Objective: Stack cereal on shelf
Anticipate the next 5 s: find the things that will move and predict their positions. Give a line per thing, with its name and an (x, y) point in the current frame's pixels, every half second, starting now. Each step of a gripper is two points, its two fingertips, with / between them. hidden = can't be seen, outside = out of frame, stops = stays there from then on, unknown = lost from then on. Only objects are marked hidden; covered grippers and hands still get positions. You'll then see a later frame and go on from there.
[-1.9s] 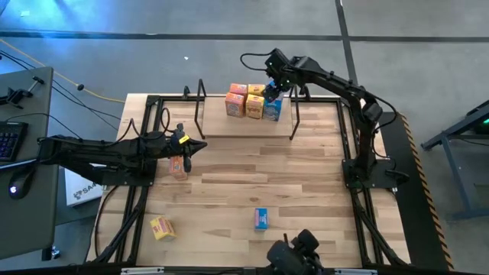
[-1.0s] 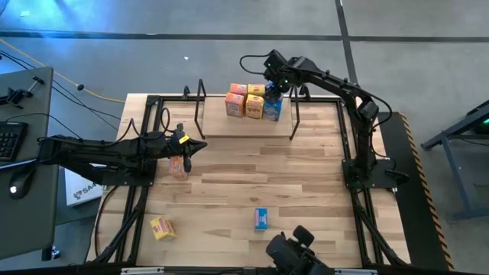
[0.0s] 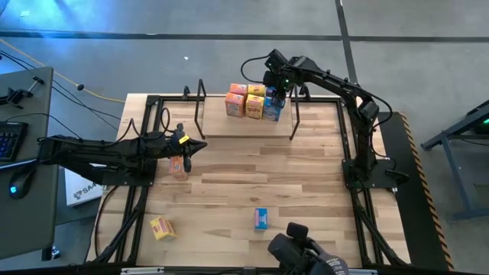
robot's left gripper: (207, 144)/(207, 145) (207, 144)/(207, 145) (207, 144)/(207, 145) (207, 143)/(207, 143) (207, 143)/(207, 143) (207, 143)/(207, 143) (207, 143)/(207, 143) (207, 143)/(207, 143) (207, 141)/(207, 142) (222, 132)/(222, 132) (223, 107)/(223, 107)
robot's right gripper: (275, 95)/(277, 89) (276, 94)/(279, 85) (277, 92)/(279, 87) (276, 94)/(277, 89) (274, 97)/(274, 89) (270, 90)/(271, 80) (261, 101)/(261, 96) (259, 111)/(259, 111) (258, 107)/(258, 107) (255, 120)/(255, 120) (259, 122)/(259, 122)

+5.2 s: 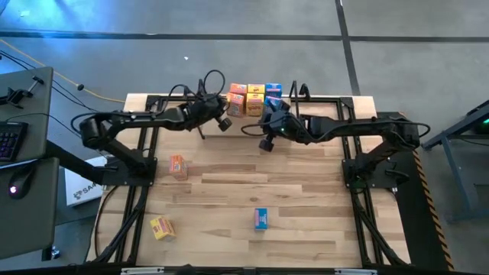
robot's left gripper: (225, 104)/(225, 104) (230, 106)/(230, 106) (240, 112)/(240, 112) (242, 109)/(242, 109) (242, 106)/(242, 106) (237, 108)/(237, 108) (240, 104)/(240, 104) (241, 103)/(241, 103) (239, 111)/(239, 111) (212, 149)/(212, 149) (180, 194)/(179, 196)
robot's right gripper: (259, 122)/(259, 122) (259, 122)/(259, 122) (258, 122)/(258, 122) (258, 123)/(258, 123) (259, 123)/(259, 123) (259, 123)/(259, 123) (259, 123)/(259, 123) (259, 123)/(259, 123) (255, 127)/(255, 127) (249, 139)/(249, 139) (248, 145)/(248, 145)

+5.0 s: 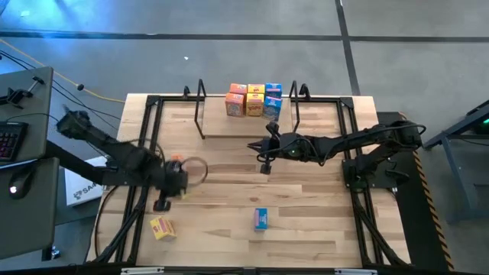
robot's left gripper: (180, 194)/(179, 196) (157, 217)/(156, 229) (153, 222)/(151, 238) (151, 227)/(158, 240) (166, 223)/(168, 241) (169, 217)/(162, 242) (171, 226)/(164, 252) (167, 223)/(155, 246) (166, 218)/(153, 239) (161, 216)/(154, 229) (165, 212)/(163, 218)

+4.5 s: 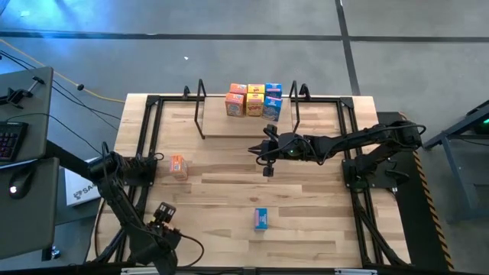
yellow cereal box: (160, 227) hidden hidden (238, 166) stops
robot's left gripper: (161, 216)/(154, 229) (165, 212)/(163, 218) (208, 177)/(208, 184) (225, 160)/(226, 166) (227, 161)/(228, 168) (227, 160)/(228, 171) (225, 163)/(226, 176) (228, 164)/(228, 169) (229, 165)/(229, 165) (225, 160)/(225, 160) (215, 145)/(215, 145)
robot's right gripper: (248, 150)/(248, 150) (249, 150)/(249, 150) (259, 149)/(259, 149) (261, 157)/(261, 157) (259, 165)/(259, 165) (259, 165)/(259, 165) (259, 166)/(259, 166) (259, 165)/(259, 165) (259, 165)/(259, 165) (259, 168)/(259, 161) (255, 164)/(257, 151)

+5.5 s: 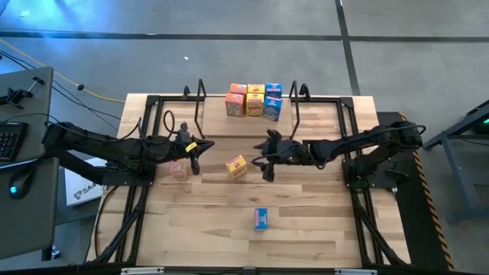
yellow cereal box: (237, 167) (237, 167) (237, 167) (237, 167) (237, 167) (237, 167) (234, 160) (234, 153) (240, 138) (247, 118) (251, 114)
robot's right gripper: (251, 162)/(253, 149) (246, 163)/(248, 148) (239, 176)/(238, 160) (237, 171)/(232, 156) (239, 171)/(235, 159) (238, 170)/(236, 160) (235, 168)/(234, 159) (232, 160)/(231, 154) (237, 139)/(237, 133) (244, 121)/(245, 115) (249, 112)/(250, 106)

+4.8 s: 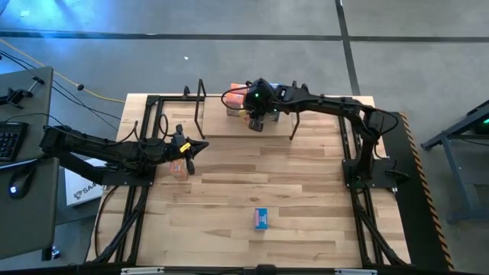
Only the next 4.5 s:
robot's right gripper: (248, 113)/(249, 108) (252, 111)/(254, 104) (253, 109)/(256, 98) (268, 109)/(268, 109) (265, 110)/(265, 110) (263, 110)/(263, 110) (249, 157)/(249, 157) (257, 199)/(262, 195) (255, 216)/(272, 213) (252, 214)/(269, 211)

